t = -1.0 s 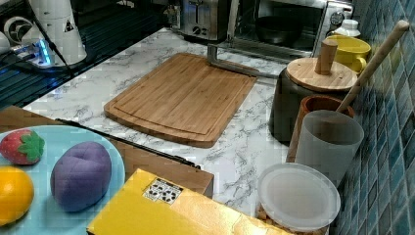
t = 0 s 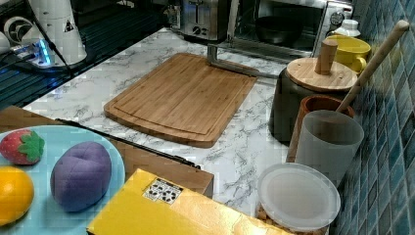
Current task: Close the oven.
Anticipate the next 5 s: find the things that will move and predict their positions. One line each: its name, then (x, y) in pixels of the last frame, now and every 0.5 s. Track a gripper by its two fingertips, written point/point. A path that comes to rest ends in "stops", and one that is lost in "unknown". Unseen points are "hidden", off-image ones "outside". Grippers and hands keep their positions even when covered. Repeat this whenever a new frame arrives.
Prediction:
toaster oven door: (252, 60) (252, 60) (252, 60) (252, 60) (252, 60) (252, 60) (252, 60) (252, 60) (255, 55) (259, 47) (264, 39)
robot gripper: outside outside outside (215, 67)/(222, 68) (222, 66)/(229, 68) (230, 65)/(237, 66) (235, 64)/(242, 66) (237, 69)/(244, 70) (242, 61)/(248, 63) (248, 51)/(253, 51) (256, 37)/(261, 37)

